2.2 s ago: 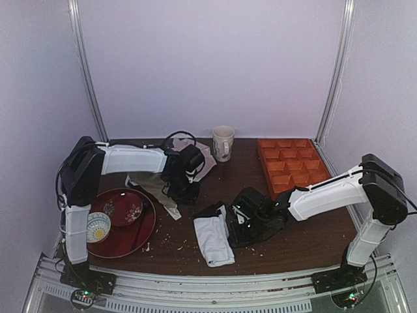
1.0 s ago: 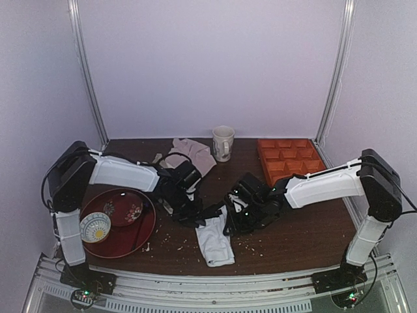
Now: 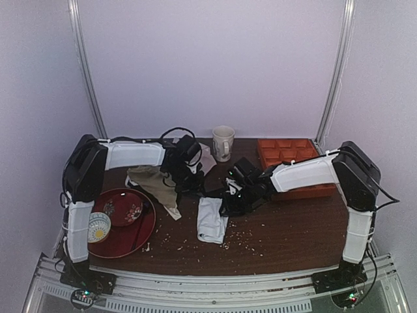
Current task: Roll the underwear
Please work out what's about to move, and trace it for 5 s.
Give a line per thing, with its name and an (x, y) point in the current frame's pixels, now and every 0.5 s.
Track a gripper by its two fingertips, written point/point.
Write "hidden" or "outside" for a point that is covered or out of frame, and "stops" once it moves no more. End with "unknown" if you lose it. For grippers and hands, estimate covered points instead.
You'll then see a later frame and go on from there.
left gripper: (202, 197)/(205, 196) (187, 200)/(196, 197) (195, 210)/(203, 207) (204, 220)/(210, 217) (205, 224)/(210, 221) (206, 227)/(210, 224) stops
right gripper: (220, 213)/(222, 217) (221, 212)/(228, 217) (221, 215)/(230, 225) (220, 218)/(232, 233) (221, 221)/(232, 236) (215, 230)/(228, 243) (210, 239)/(218, 248) (209, 240)/(217, 250) (208, 240)/(216, 250) (206, 238)/(213, 247) (206, 238)/(212, 246)

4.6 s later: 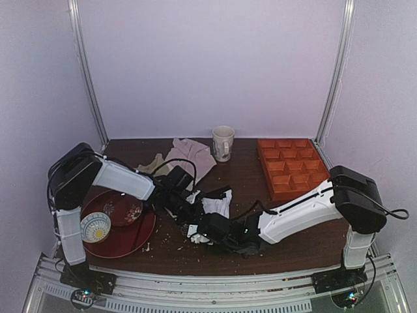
white underwear with black waistband: (213, 216) (212, 215) (211, 215) (211, 215) (211, 215) (209, 215) (207, 214) (204, 214) (201, 215) (198, 215) (196, 215)
left gripper: (204, 227)/(208, 224) (204, 227)/(208, 224) (204, 227)/(208, 224) (204, 227)/(208, 224) (202, 226)/(207, 223) (197, 221)/(203, 217) (185, 211)/(193, 206) (173, 206)/(183, 201) (165, 208)/(177, 204) (156, 215)/(168, 210) (155, 224)/(166, 219)
right gripper: (206, 238)/(212, 246) (206, 238)/(212, 247) (207, 238)/(213, 247) (207, 239)/(214, 247) (207, 238)/(213, 247) (207, 239)/(217, 247) (205, 238)/(220, 244) (200, 234)/(216, 238) (195, 237)/(209, 236) (191, 236)/(199, 234) (188, 233)/(192, 233)

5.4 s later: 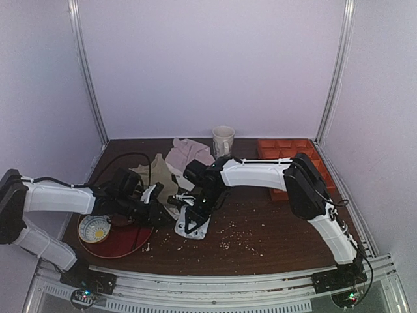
left gripper: (165, 226)/(175, 220) (174, 231)/(178, 228) (179, 228)/(182, 226) (182, 228)/(184, 226) (183, 227)/(185, 225) stops
right gripper: (186, 232)/(190, 233) (186, 232)/(190, 233) (186, 231)/(190, 232) (186, 230)/(189, 232) (187, 229)/(190, 231) (187, 229)/(191, 230) (189, 228)/(192, 230) (190, 224)/(194, 226) (191, 223)/(196, 226) (191, 229)/(197, 232) (191, 232)/(198, 235)

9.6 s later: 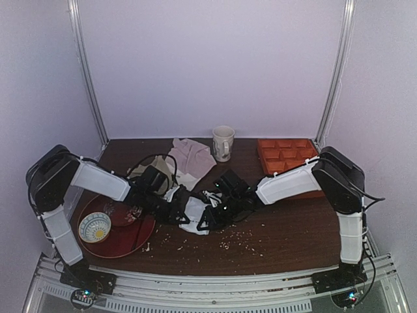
left gripper: (188, 224)/(190, 221) (189, 225)/(192, 222) (189, 225)/(192, 222) (188, 225)/(191, 222) (187, 225)/(190, 222) (187, 225)/(190, 222) (187, 225)/(190, 223) (187, 226)/(190, 223) (179, 224)/(184, 220) (167, 219)/(174, 215) (162, 217)/(170, 213)
right gripper: (197, 228)/(199, 231) (204, 228)/(208, 232) (203, 229)/(212, 237) (198, 232)/(211, 242) (195, 235)/(206, 243) (194, 235)/(203, 243) (193, 235)/(201, 244) (192, 235)/(199, 244) (193, 234)/(202, 243) (193, 230)/(206, 238) (192, 226)/(202, 230)

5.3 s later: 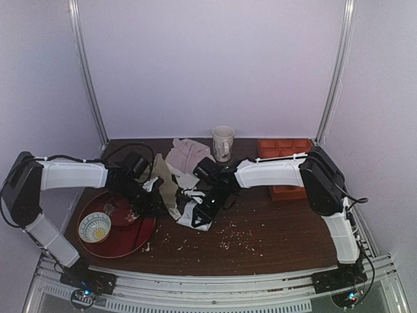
left gripper: (161, 217)/(169, 213) (161, 218)/(169, 213) (168, 216)/(175, 212) (178, 216)/(183, 213) (185, 218)/(189, 215) stops
right gripper: (193, 225)/(197, 227) (193, 223)/(197, 225) (194, 222)/(196, 224) (194, 222)/(197, 224) (195, 222)/(198, 224) (196, 222)/(199, 224) (200, 221)/(202, 223) (202, 219)/(205, 221) (205, 220)/(208, 222) (202, 222)/(205, 224) (201, 221)/(203, 223)

